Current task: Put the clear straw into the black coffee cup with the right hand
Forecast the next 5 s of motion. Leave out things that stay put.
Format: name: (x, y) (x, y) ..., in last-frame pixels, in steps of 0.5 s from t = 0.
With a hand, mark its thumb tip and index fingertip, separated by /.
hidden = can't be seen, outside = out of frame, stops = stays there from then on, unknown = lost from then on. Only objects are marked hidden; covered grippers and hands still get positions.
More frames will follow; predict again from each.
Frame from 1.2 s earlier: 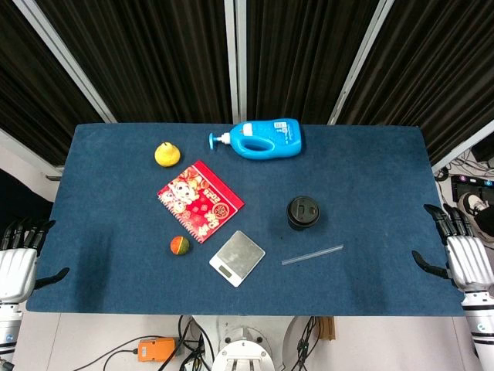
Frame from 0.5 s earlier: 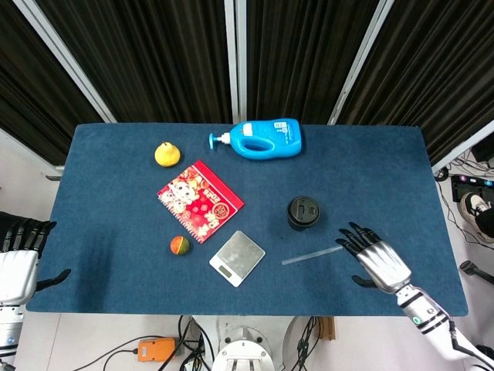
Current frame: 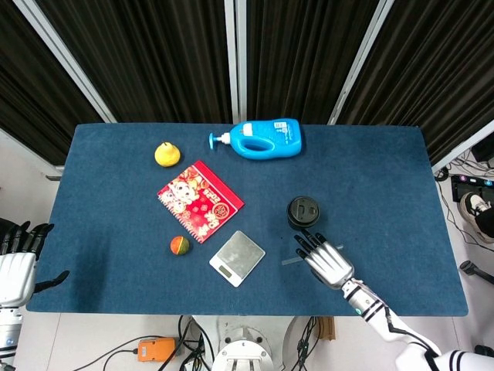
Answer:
clear straw: (312, 255) (312, 255) (313, 256) (312, 255) (312, 241) (315, 207) (306, 200) (308, 198) (311, 200) (313, 204) (313, 205)
right robot hand: (311, 268)/(297, 250) (299, 262)/(286, 251) (298, 262)/(289, 251) (298, 262)/(291, 252) (301, 246)/(300, 238) (310, 205)/(311, 196) (302, 199)/(303, 190) (305, 197)/(306, 188) (310, 199)/(311, 191) (330, 209)/(333, 196) (372, 227)/(380, 198)

